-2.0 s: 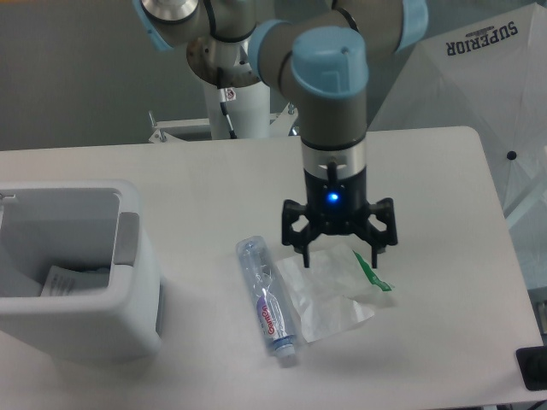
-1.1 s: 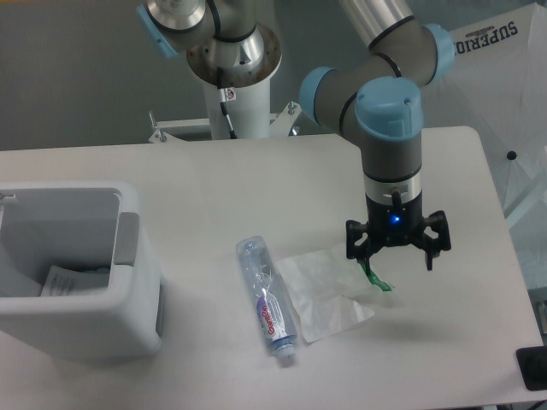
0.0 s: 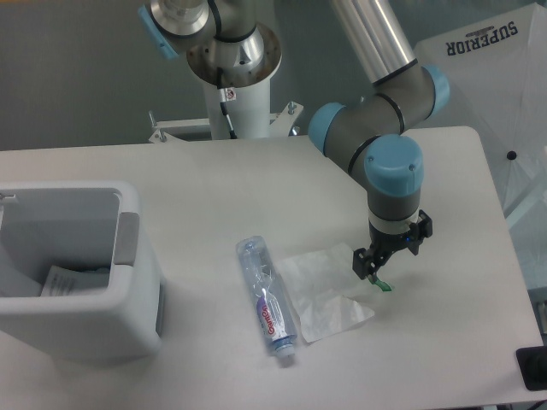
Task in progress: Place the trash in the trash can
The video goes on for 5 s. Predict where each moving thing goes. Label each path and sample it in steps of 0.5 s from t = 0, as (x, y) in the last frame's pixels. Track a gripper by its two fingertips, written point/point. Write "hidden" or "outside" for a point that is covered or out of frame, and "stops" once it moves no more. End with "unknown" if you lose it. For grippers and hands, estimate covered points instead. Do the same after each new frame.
white plastic wrapper with green strip: (332, 291) (332, 291) (331, 291) (331, 292) (329, 293) (340, 293) (368, 285) (345, 276) (224, 258) (163, 254) (103, 249)
gripper: (411, 253)/(374, 278) (414, 260)/(397, 300) (408, 270)/(396, 311) (392, 273)/(381, 313) (389, 290)/(385, 302) (397, 292)/(397, 292) (430, 277)/(430, 277) (397, 263)/(397, 263) (208, 244)/(208, 244) (50, 214)/(50, 214) outside

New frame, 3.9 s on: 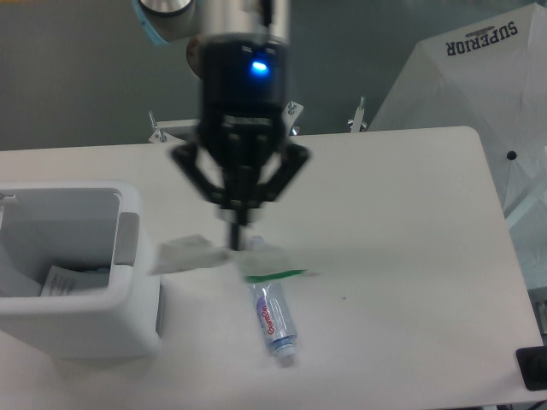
white plastic wrapper with green strip: (231, 259) (170, 254) (109, 250) (49, 245) (79, 224) (79, 214) (70, 233) (67, 233) (69, 242) (85, 265) (85, 267)
gripper: (234, 245)/(234, 245) (60, 216)/(60, 216) outside outside (2, 222)/(2, 222) (27, 232)/(26, 232) (33, 267)/(33, 267) (42, 270)/(38, 269) (51, 271)/(37, 268) (69, 250)/outside (203, 231)/(129, 230)

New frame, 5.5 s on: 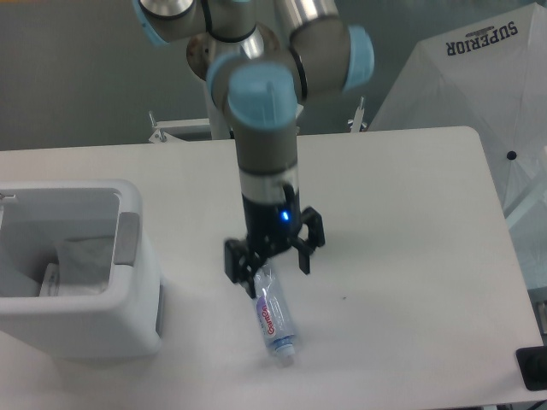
clear plastic water bottle: (267, 297) (267, 297) (267, 297) (267, 297) (267, 297) (267, 297) (267, 297) (266, 298) (266, 296) (280, 270) (271, 253)
gripper: (303, 272)/(254, 295) (315, 300)/(273, 325) (313, 319)/(269, 342) (298, 323)/(253, 336) (300, 330)/(255, 342) (303, 332)/(261, 344) (303, 334)/(264, 345) (299, 334)/(268, 344) (298, 333)/(269, 342) (320, 306)/(285, 318) (334, 283)/(283, 298)

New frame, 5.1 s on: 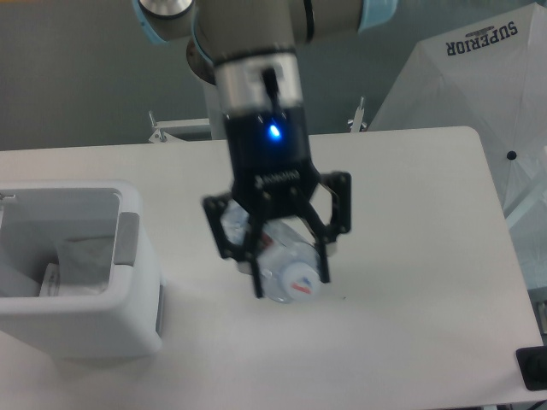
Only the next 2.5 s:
clear plastic water bottle: (268, 249) (137, 246) (59, 257) (34, 273) (50, 270) (53, 283)
gripper: (320, 281)/(263, 294) (172, 281)/(103, 283) (69, 302)/(7, 298) (41, 314)/outside (40, 310)/outside (45, 286)/outside

